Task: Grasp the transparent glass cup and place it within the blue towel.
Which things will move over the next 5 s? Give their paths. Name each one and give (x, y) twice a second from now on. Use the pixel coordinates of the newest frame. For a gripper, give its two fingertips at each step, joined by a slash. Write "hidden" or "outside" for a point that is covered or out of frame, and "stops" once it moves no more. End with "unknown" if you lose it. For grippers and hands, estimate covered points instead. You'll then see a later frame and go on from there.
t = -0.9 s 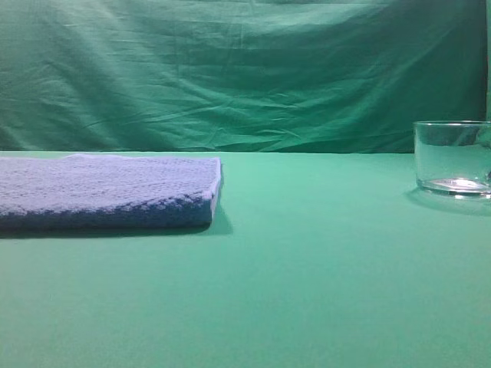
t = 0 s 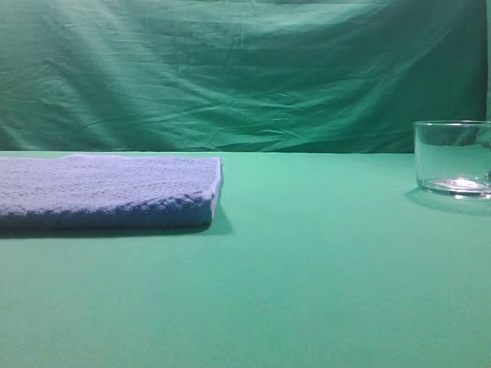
transparent glass cup: (457, 159) (457, 159) (457, 159) (457, 159) (457, 159) (454, 158) (446, 157) (438, 156) (310, 147) (176, 138) (43, 129)
black robot gripper: outside outside outside outside outside outside outside (473, 159)/(485, 163) (341, 154)/(355, 157) (203, 148)/(220, 149) (65, 143)/(84, 142)

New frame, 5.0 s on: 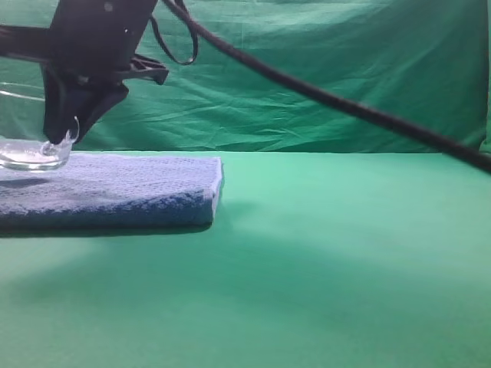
transparent glass cup: (32, 128) (27, 148) stops
black robot gripper: (54, 143)/(74, 142) (30, 151)/(104, 145) (63, 0)/(134, 7) outside outside outside outside outside outside outside outside

